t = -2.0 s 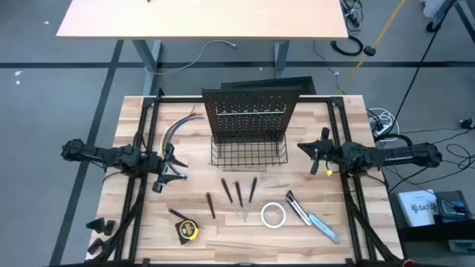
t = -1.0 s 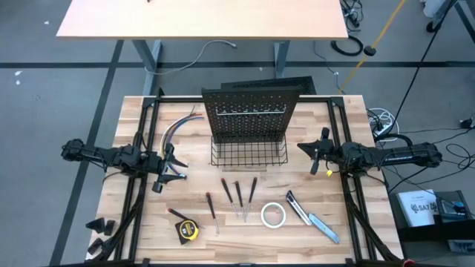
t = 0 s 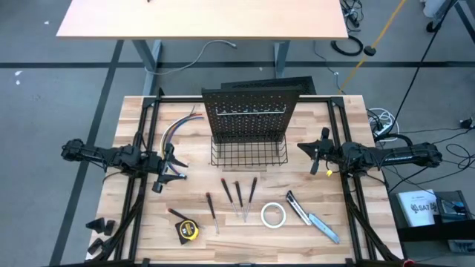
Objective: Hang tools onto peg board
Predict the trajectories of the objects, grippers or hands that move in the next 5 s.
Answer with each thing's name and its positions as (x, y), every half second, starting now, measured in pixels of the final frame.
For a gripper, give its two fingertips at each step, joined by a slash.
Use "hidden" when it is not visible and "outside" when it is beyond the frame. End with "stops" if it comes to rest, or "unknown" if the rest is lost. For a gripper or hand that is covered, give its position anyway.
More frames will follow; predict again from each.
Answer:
robot's left gripper: (188, 167)/(185, 178) (188, 167)/(185, 178) (188, 167)/(185, 178) (188, 167)/(185, 178) (188, 167)/(185, 178) (188, 167)/(185, 178) (188, 167)/(185, 178) (181, 159)/(177, 171) (173, 154)/(170, 166) (181, 153)/(178, 163) (187, 154)/(185, 161)

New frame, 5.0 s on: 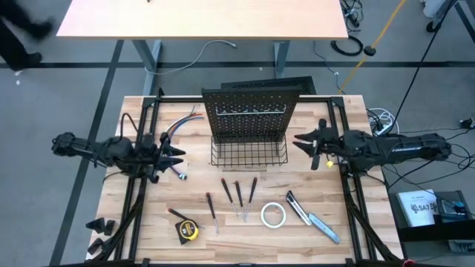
robot's left gripper: (187, 154)/(185, 161) (196, 166)/(196, 168) (203, 175)/(203, 175) (210, 179)/(209, 179) (214, 173)/(214, 174) stops
robot's right gripper: (292, 143)/(293, 138) (281, 173)/(281, 168) (279, 206)/(280, 202) (285, 201)/(287, 196) (289, 205)/(292, 200) (290, 204)/(296, 197) (291, 206)/(298, 196) (293, 213)/(300, 203) (295, 211)/(299, 206) (295, 212)/(299, 207) (290, 205)/(293, 200)

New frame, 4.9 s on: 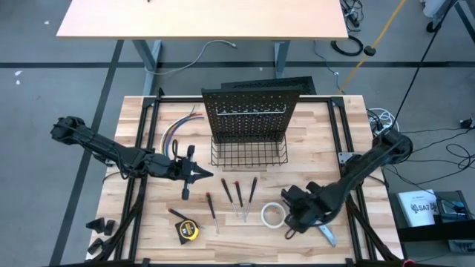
black and silver utility knife: (295, 205) (288, 198) (269, 183) (263, 164) (259, 151) (260, 150) (261, 150) stops
robot's left gripper: (213, 174)/(213, 175) (214, 172)/(214, 173) (214, 172)/(214, 173) (214, 173)/(214, 173) (214, 173)/(214, 173) (214, 173)/(214, 173) (214, 175)/(214, 176) (213, 177)/(213, 178) (213, 179)/(213, 179) (213, 179)/(213, 179) (217, 181)/(217, 184)
robot's right gripper: (291, 209)/(295, 203) (287, 201)/(289, 195) (268, 184)/(269, 177) (261, 159)/(261, 152) (258, 152)/(258, 146) (259, 151)/(259, 144) (260, 151)/(260, 144) (260, 152)/(260, 143) (259, 155)/(260, 143) (274, 191)/(277, 180) (302, 226)/(308, 215)

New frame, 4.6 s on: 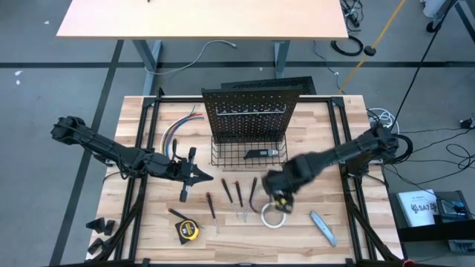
light blue utility knife: (323, 228) hidden hidden hidden hidden hidden hidden hidden hidden hidden (249, 150)
robot's left gripper: (213, 179)/(213, 179) (220, 181)/(219, 187) (225, 179)/(223, 190) (225, 179)/(223, 189) (225, 179)/(223, 189) (225, 179)/(223, 189) (225, 179)/(223, 189) (225, 179)/(223, 189) (225, 175)/(224, 186) stops
robot's right gripper: (284, 200)/(287, 189) (305, 229)/(311, 218) (312, 233)/(320, 224) (313, 236)/(321, 228) (313, 236)/(321, 228) (316, 234)/(324, 226) (319, 232)/(327, 225) (321, 231)/(325, 227) (306, 214)/(310, 209) (265, 168)/(267, 162) (247, 146)/(248, 140)

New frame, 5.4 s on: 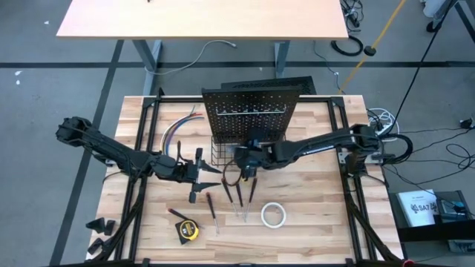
light blue utility knife: (238, 152) (229, 156) stops
white tape roll: (273, 215) (273, 215) (273, 215) (273, 215) (273, 215) (273, 215) (273, 215) (273, 215) (272, 215) (261, 208) (249, 168)
robot's left gripper: (222, 173)/(221, 184) (222, 174)/(220, 184) (222, 174)/(220, 184) (221, 177)/(219, 188) (218, 186)/(215, 196) stops
robot's right gripper: (240, 151)/(241, 145) (239, 156)/(241, 142) (239, 156)/(243, 140) (239, 193)/(240, 177) (258, 203)/(262, 188) (276, 207)/(281, 192) (273, 209)/(278, 196) (273, 209)/(278, 197) (275, 205)/(276, 204) (262, 195)/(263, 194) (254, 156)/(256, 154)

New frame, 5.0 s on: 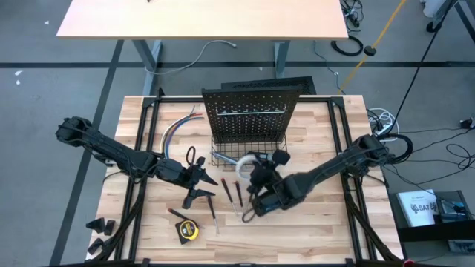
white tape roll: (249, 168) (266, 142) (268, 144) (270, 146) stops
robot's left gripper: (218, 185)/(215, 195) (217, 185)/(214, 195) (217, 185)/(214, 195) (217, 185)/(214, 195) (217, 185)/(215, 195) (216, 197)/(211, 207) (196, 219)/(193, 228) (179, 219)/(177, 229) (181, 213)/(181, 217) (182, 216)/(182, 216) (184, 219)/(184, 220)
robot's right gripper: (254, 156)/(256, 154) (273, 133)/(274, 132) (277, 140)/(280, 137) (276, 142)/(281, 137) (273, 146)/(277, 141) (264, 169)/(268, 163) (251, 207)/(252, 199) (235, 232)/(233, 224) (214, 237)/(214, 237) (196, 244)/(196, 244) (194, 245)/(194, 245)

